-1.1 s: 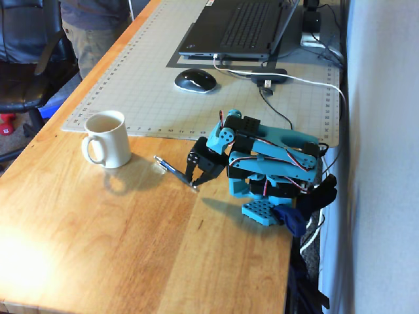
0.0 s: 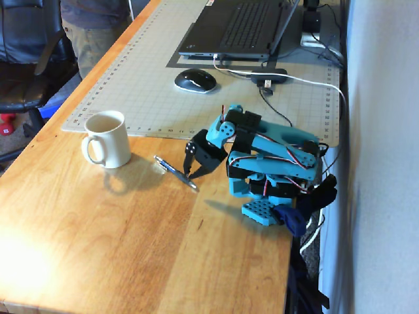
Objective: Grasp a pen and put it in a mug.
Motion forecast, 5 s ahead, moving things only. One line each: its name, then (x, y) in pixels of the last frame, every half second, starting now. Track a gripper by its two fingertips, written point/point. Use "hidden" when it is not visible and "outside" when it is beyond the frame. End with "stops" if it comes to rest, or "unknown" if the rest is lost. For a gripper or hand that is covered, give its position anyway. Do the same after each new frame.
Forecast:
blue and silver pen: (176, 173) (176, 173) (176, 173) (176, 173) (176, 173) (176, 173) (174, 173) (168, 164) (146, 138) (121, 108) (96, 78)
black robot gripper: (189, 178)/(187, 175) (182, 162)/(181, 160) (175, 159)/(177, 154) (173, 166)/(176, 160) (173, 174)/(177, 167) (173, 175)/(177, 168) (172, 175)/(174, 171) (167, 167)/(169, 164) (146, 142)/(148, 139) (120, 113)/(123, 109) (95, 84)/(99, 80)

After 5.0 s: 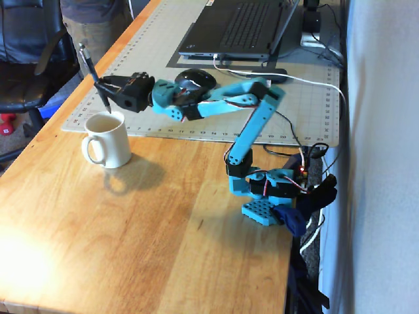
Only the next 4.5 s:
blue and silver pen: (96, 78) (87, 82) (95, 85) (100, 99) (103, 116) (105, 126) stops
black robot gripper: (95, 84)/(99, 80) (85, 88)/(90, 83) (92, 89)/(98, 85) (94, 87)/(102, 81) (93, 84)/(104, 76) (103, 88)/(113, 77) (135, 106)/(139, 95) (179, 145)/(177, 141) (193, 173)/(191, 169) (193, 181)/(191, 177)

